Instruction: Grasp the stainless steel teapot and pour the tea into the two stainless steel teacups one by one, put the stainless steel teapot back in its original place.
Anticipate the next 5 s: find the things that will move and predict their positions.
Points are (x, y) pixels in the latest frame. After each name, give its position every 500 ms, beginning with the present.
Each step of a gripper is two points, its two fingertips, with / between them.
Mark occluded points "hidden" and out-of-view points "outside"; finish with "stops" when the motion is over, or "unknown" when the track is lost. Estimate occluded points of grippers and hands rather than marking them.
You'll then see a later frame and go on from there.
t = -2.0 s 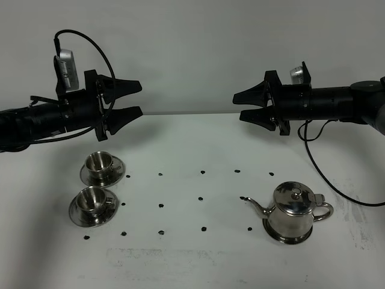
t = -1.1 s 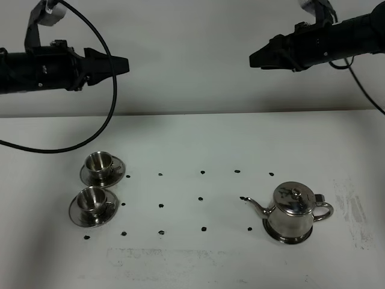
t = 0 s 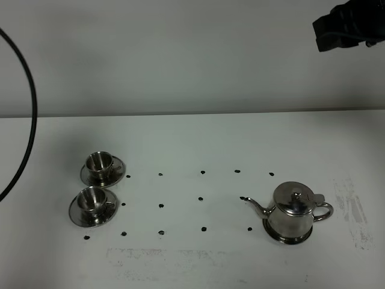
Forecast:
right gripper: (325, 37)/(334, 43) (359, 59)/(367, 86) (350, 100)/(358, 127) (324, 109)/(335, 135) (318, 106)/(331, 133) (318, 104)/(331, 131) (318, 107)/(332, 134) (319, 114)/(332, 141) (319, 132)/(329, 157) (317, 155)/(325, 175) (313, 184)/(316, 199)

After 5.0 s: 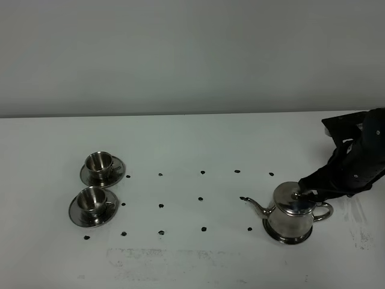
right gripper: (313, 184)/(316, 199) (312, 194)/(322, 206) (304, 205)/(310, 220) (319, 180)/(325, 195) (304, 194)/(310, 209) (295, 207)/(304, 220) (292, 210)/(301, 224) (291, 212)/(300, 226) (296, 216)/(303, 230) (301, 223)/(302, 238) (305, 225)/(304, 237)

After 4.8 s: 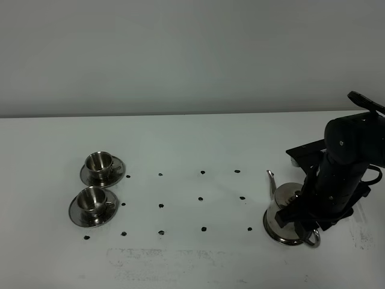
stainless steel teapot: (291, 212) (290, 210) (290, 199) (262, 172) (202, 159) (152, 158) (143, 163) (145, 168) (139, 163) (135, 161) (138, 164)
right gripper: (304, 225)/(303, 238) (307, 226)/(304, 234) (311, 217)/(308, 224) (287, 192)/(284, 198) (231, 175)/(227, 181) (186, 169)/(183, 175) (179, 167)/(177, 172) (181, 166)/(179, 171) (174, 159)/(173, 164) (169, 154)/(168, 160) (170, 154)/(170, 160)

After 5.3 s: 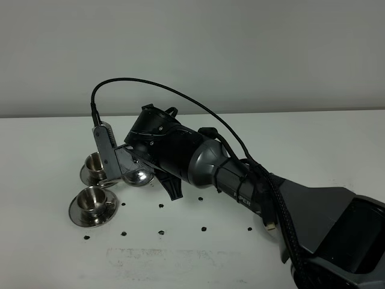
stainless steel teapot: (139, 162) (136, 164) (134, 164) (132, 163) (130, 162) (129, 161) (128, 160) (128, 159) (129, 161) (130, 164) (131, 164)
right gripper: (170, 151)/(170, 157) (166, 151)/(166, 157) (162, 150)/(163, 156) (161, 147)/(162, 153) (158, 145)/(159, 151) (156, 143)/(157, 149) stops

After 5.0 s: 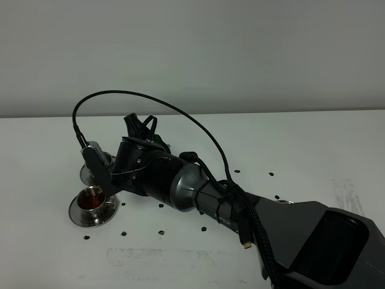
stainless steel teapot: (131, 164) (131, 163) (131, 161) (128, 162) (126, 166) (129, 165) (125, 159) (119, 181) (132, 205) (137, 211) (132, 156)
right gripper: (154, 142)/(156, 148) (154, 140)/(156, 146) (153, 138)/(155, 144) (149, 138)/(151, 144) (149, 143)/(151, 149) (158, 149)/(159, 155) (163, 155)/(161, 161) (162, 187)/(159, 193) (172, 213)/(168, 219) (174, 219)/(171, 224) (169, 161)/(166, 167)

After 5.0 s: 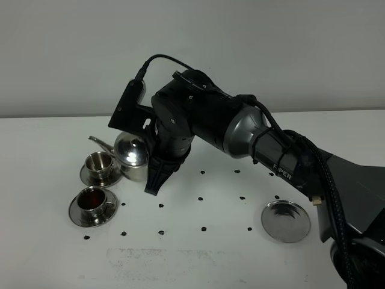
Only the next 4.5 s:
stainless steel teapot: (132, 156) (140, 143) (141, 145) (137, 140) (136, 133) stops
right gripper: (169, 161)/(166, 167) (172, 141)/(170, 147) (171, 139)/(170, 145) (167, 131)/(167, 137) (165, 123)/(165, 129) (167, 121)/(167, 127) (167, 119)/(168, 126) (167, 118)/(168, 124) (163, 115)/(164, 121) (162, 115)/(163, 121)

